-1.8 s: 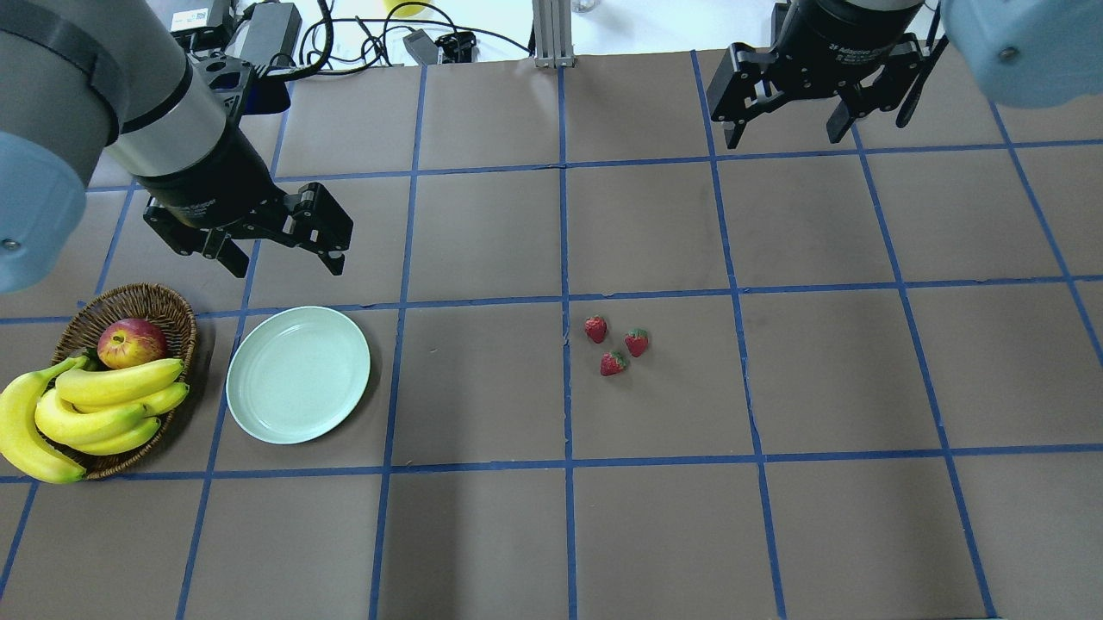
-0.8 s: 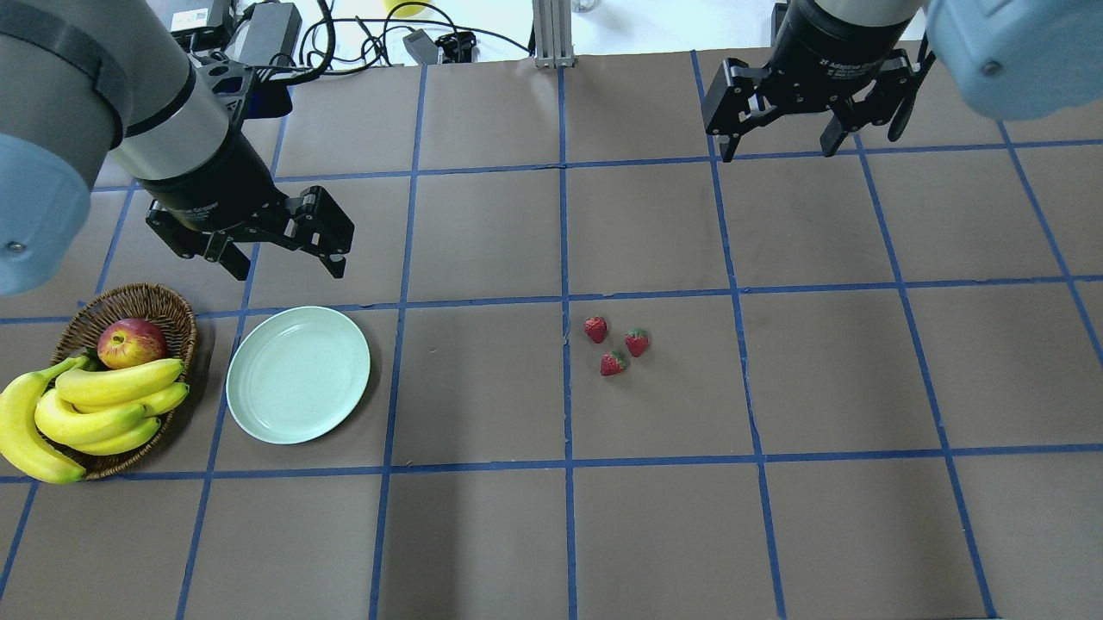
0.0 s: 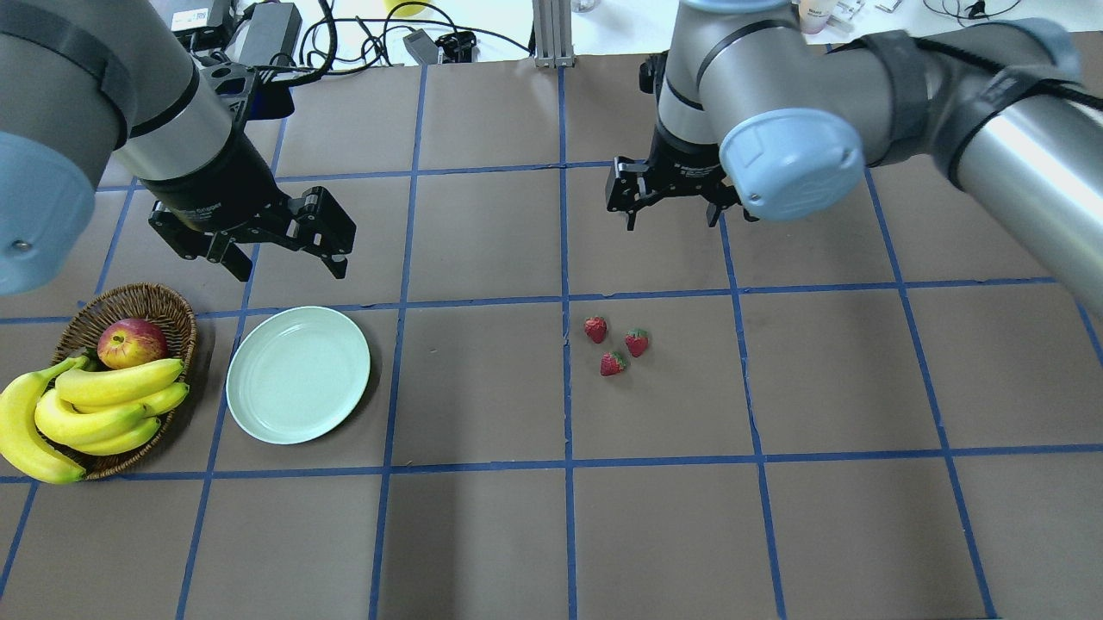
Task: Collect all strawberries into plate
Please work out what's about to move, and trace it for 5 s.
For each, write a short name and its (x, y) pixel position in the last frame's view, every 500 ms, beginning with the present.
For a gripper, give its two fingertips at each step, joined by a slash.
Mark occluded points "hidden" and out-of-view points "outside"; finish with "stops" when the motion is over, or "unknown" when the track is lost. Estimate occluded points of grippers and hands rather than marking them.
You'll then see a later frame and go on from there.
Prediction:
red strawberry: (595, 329) (595, 329) (595, 329) (593, 329) (591, 328) (581, 319) (565, 314) (551, 330) (536, 346) stops
robot's right gripper: (633, 224)/(707, 222) (578, 256)/(645, 256) (570, 293)/(631, 294) (562, 322)/(619, 323) (568, 331)/(610, 331) (576, 324)/(597, 324) (536, 321)/(557, 324) (517, 341)/(542, 345) (509, 324)/(570, 332) (566, 314)/(627, 331) (587, 332)/(641, 360)

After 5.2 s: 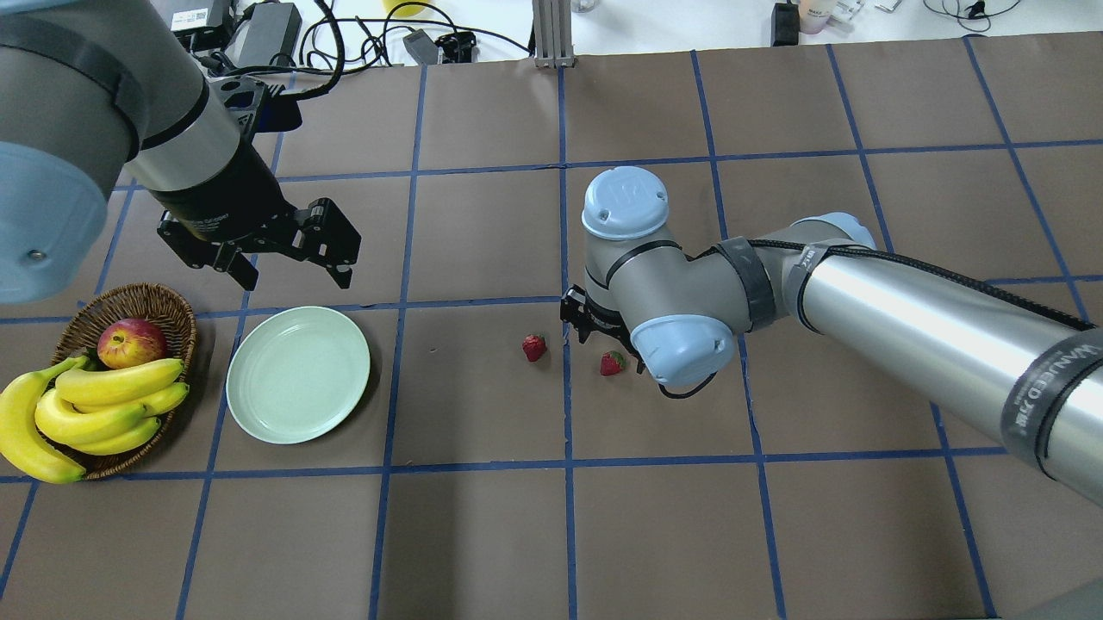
red strawberry: (612, 363) (611, 363) (607, 361) (556, 356) (504, 344) (489, 341) hidden hidden hidden (531, 317) (531, 317)
robot's right gripper: (589, 339)/(641, 367) (594, 351)/(640, 376) (602, 356)/(621, 366) (551, 351)/(570, 362) (496, 337)/(516, 348) (483, 336)/(502, 346) (463, 328)/(515, 355) (481, 311)/(539, 339) (561, 292)/(624, 310) (603, 330)/(661, 342) (617, 345)/(658, 354)

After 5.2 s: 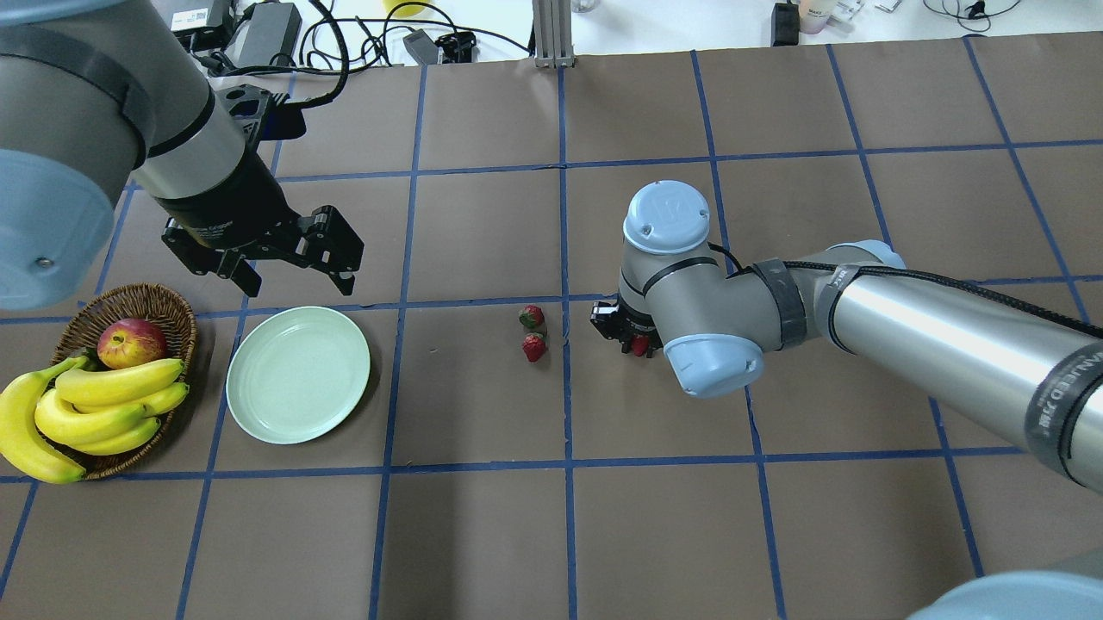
red strawberry: (639, 343) (596, 330) (500, 338) (470, 350) stops
robot's left gripper: (263, 290)/(349, 287) (264, 291)/(349, 288) (263, 291)/(349, 288) (263, 291)/(349, 288) (264, 291)/(349, 288) (263, 287)/(349, 284) (266, 277)/(349, 273) (287, 281)/(365, 274) (359, 303)/(428, 297) (399, 330)/(464, 326) (422, 347)/(483, 343)
robot's right gripper: (627, 346)/(651, 351) (594, 331)/(614, 338) (491, 340)/(511, 349) (459, 351)/(478, 360) (450, 346)/(490, 364) (466, 328)/(530, 348) (560, 268)/(638, 276) (631, 214)/(721, 215) (633, 159)/(728, 156) (649, 145)/(744, 135) (734, 129)/(831, 119)

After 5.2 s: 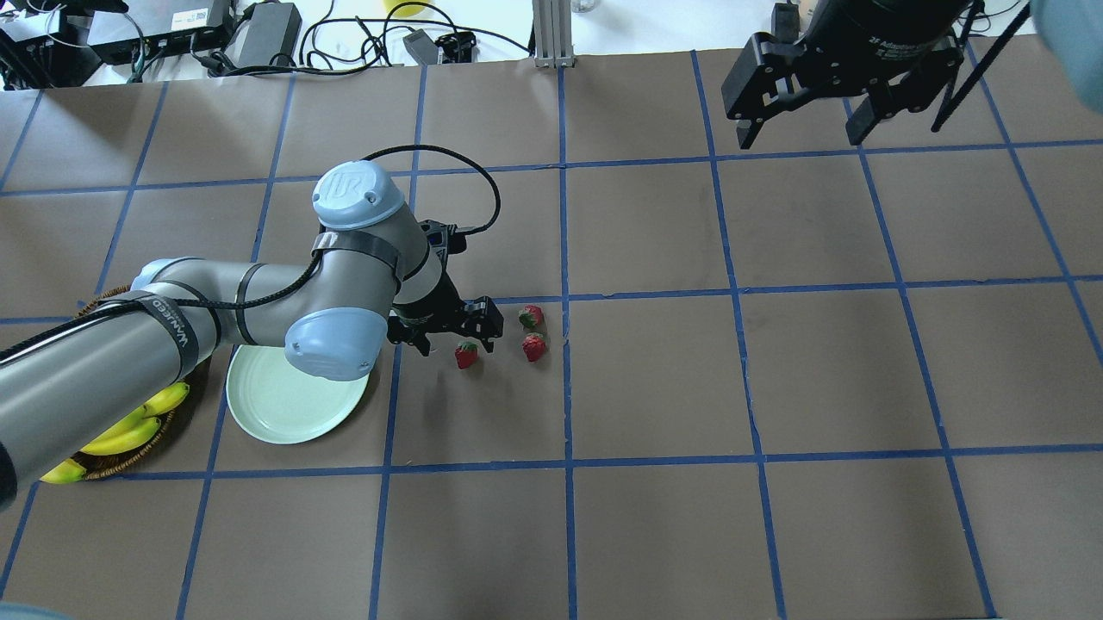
red strawberry: (465, 355) (464, 355) (448, 351) (403, 334) (320, 324) (293, 333) (280, 347) (267, 361) stops
robot's left gripper: (430, 351)/(489, 347) (441, 359)/(485, 356) (451, 359)/(471, 357) (402, 337)/(424, 337) (314, 326)/(337, 327) (265, 352)/(287, 351) (254, 361)/(292, 360) (271, 344)/(336, 335) (387, 320)/(451, 304) (452, 305)/(510, 284) (488, 321)/(544, 301)
robot's right gripper: (745, 140)/(847, 138) (770, 160)/(876, 161) (771, 170)/(874, 163) (770, 162)/(873, 153) stops

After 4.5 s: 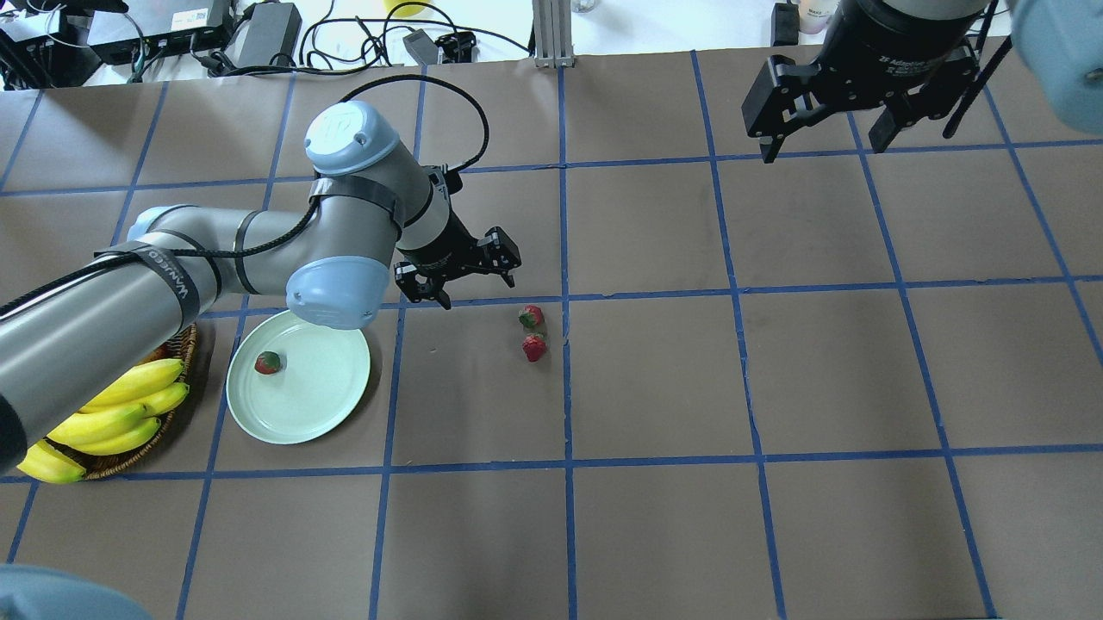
red strawberry: (531, 317) (531, 317) (532, 318) (513, 287) (441, 278) (366, 300) (319, 338) (315, 363) (338, 374) (346, 377) (346, 377)
robot's left gripper: (451, 304)/(509, 283) (487, 321)/(543, 301) (507, 331)/(553, 315) (518, 305)/(538, 299) (440, 281)/(462, 278) (336, 309)/(359, 306) (278, 349)/(302, 347) (270, 348)/(324, 343) (371, 328)/(434, 310) (464, 338)/(522, 312) (497, 360)/(550, 335)

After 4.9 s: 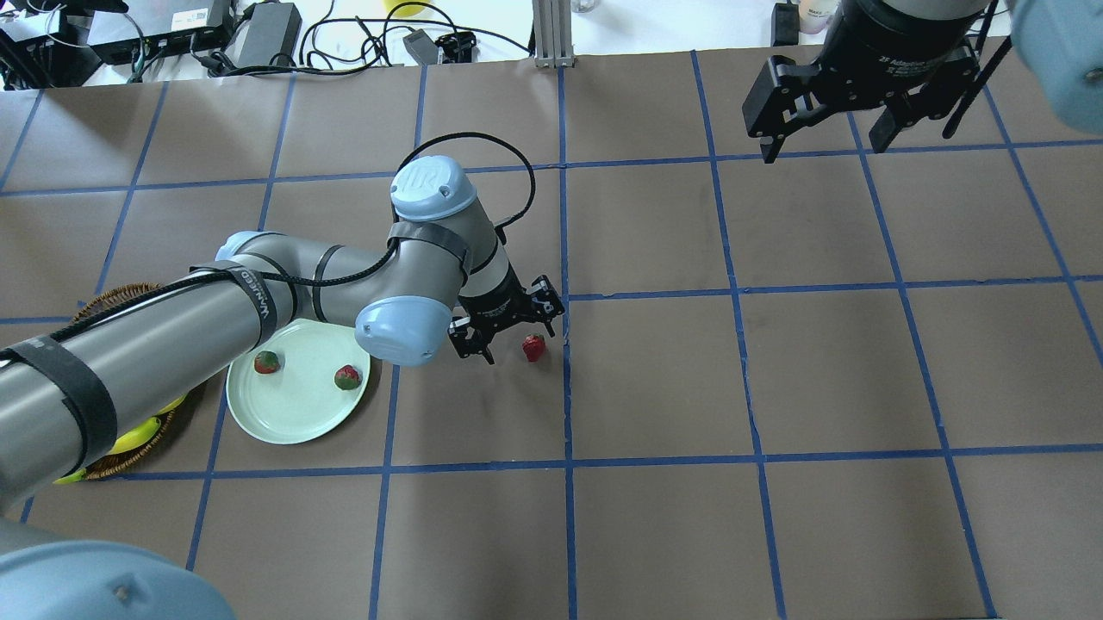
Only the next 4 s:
red strawberry: (534, 348) (527, 348) (484, 311) (407, 294) (334, 314) (322, 338) (325, 363) stops
robot's left gripper: (492, 357)/(547, 332) (518, 361)/(542, 349) (485, 322)/(505, 314) (400, 303)/(422, 297) (323, 323)/(346, 320) (288, 354)/(312, 352) (261, 348)/(318, 343) (266, 265)/(338, 258) (258, 192)/(339, 189)

